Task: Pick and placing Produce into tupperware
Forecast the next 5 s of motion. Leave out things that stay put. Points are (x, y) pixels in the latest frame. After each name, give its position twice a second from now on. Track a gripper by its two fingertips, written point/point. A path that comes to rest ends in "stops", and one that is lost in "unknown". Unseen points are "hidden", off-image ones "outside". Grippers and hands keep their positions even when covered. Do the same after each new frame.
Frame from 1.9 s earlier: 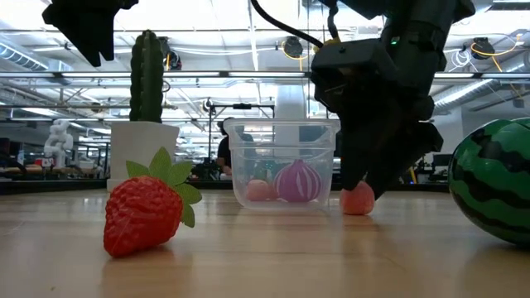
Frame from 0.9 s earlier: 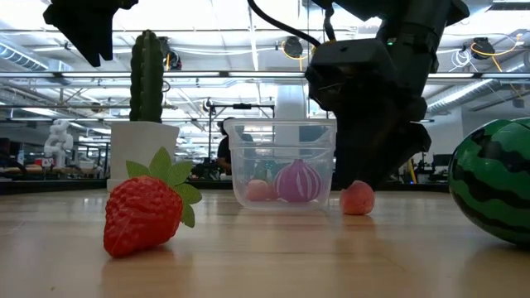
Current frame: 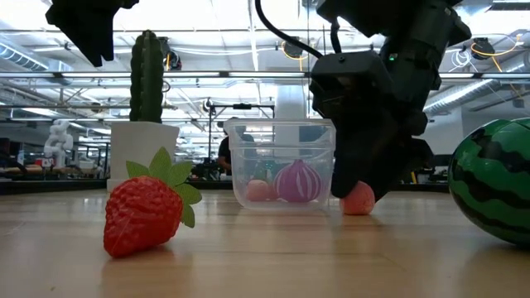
small pink peach: (357, 198) (359, 198) (388, 182) (385, 106) (348, 75) (311, 96) (294, 114) (292, 130) (292, 139) (290, 137) (283, 125)
robot's right gripper: (340, 198)/(360, 211) (347, 203)/(360, 211) (377, 193)/(387, 199) (381, 95)/(390, 109) (311, 40)/(316, 52) (296, 100)/(300, 108) (284, 116)/(287, 123) (291, 138)/(292, 144) (285, 141)/(287, 146) (279, 139)/(281, 144) (276, 125)/(277, 131)

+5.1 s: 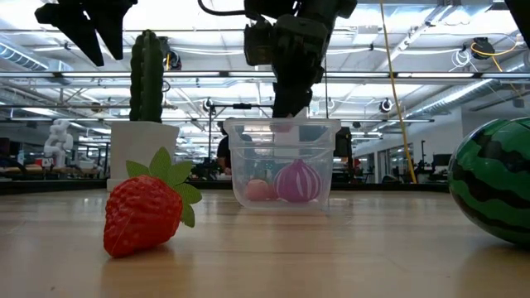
small pink peach: (282, 123) (292, 142) (286, 146) (283, 156) (282, 177) (280, 186) stops
robot's left gripper: (101, 67)/(119, 61) (103, 68)/(121, 62) (105, 70)/(123, 65) (107, 72)/(124, 68) (107, 72)/(124, 68) (107, 72)/(124, 68) (106, 72)/(123, 68) (94, 65)/(105, 57) (90, 63)/(103, 54) (96, 62)/(115, 53) (99, 62)/(115, 53)
robot's right gripper: (276, 123)/(277, 130) (285, 139)/(286, 143) (279, 147)/(279, 151) (276, 155)/(276, 159) (279, 165)/(278, 168) (279, 160)/(278, 167) (259, 71)/(261, 88) outside outside outside outside

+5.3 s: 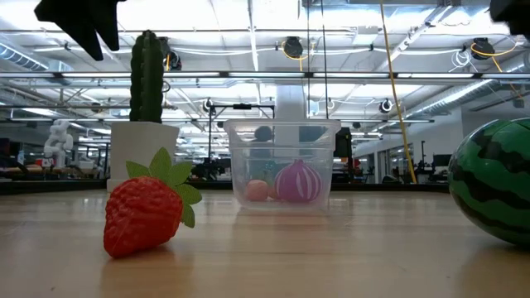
robot's left gripper: (100, 61)/(115, 52) (101, 61)/(114, 52) (105, 61)/(117, 52) (107, 60)/(119, 52) stops

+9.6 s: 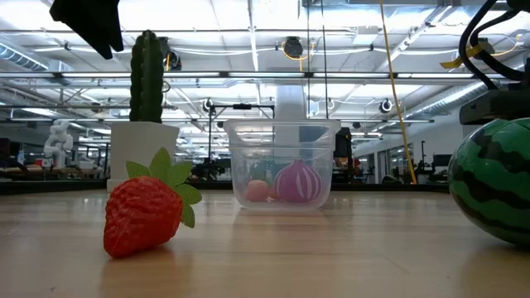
red toy tomato: hidden hidden hidden (366, 67) (308, 10) (277, 4) (267, 41) (262, 75) (261, 53) (281, 46) (276, 32)
robot's right gripper: outside outside (476, 154)/(527, 166) (330, 53)/(348, 81) outside/(300, 29) outside/(270, 12) (244, 26)/(261, 56) (239, 66)/(259, 95) (232, 37)/(248, 70) (255, 23)/(270, 52) (251, 25)/(268, 54)

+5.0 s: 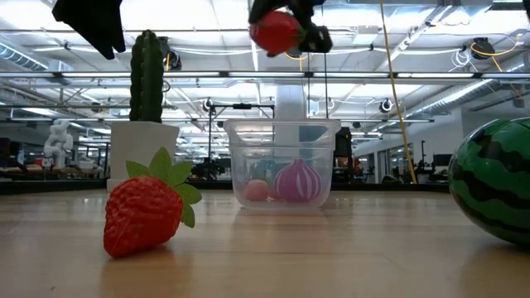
red toy tomato: (276, 32) (282, 86) (283, 111) (278, 125) (274, 129) (267, 122) (272, 121) (279, 115) (280, 109) (272, 128) (268, 129)
robot's left gripper: (113, 61)/(122, 54) (112, 61)/(122, 54) (112, 61)/(122, 54) (112, 61)/(122, 54) (113, 60)/(123, 54) (113, 60)/(123, 54) (114, 60)/(124, 54) (121, 58)/(130, 53) (129, 55)/(139, 51) stops
robot's right gripper: (251, 25)/(268, 54) (258, 83)/(276, 104) (260, 109)/(279, 128) (257, 126)/(276, 145) (251, 126)/(270, 145) (239, 115)/(259, 138) (240, 119)/(259, 140) (248, 95)/(266, 116) (256, 116)/(276, 131) (249, 131)/(269, 144) (250, 131)/(269, 144)

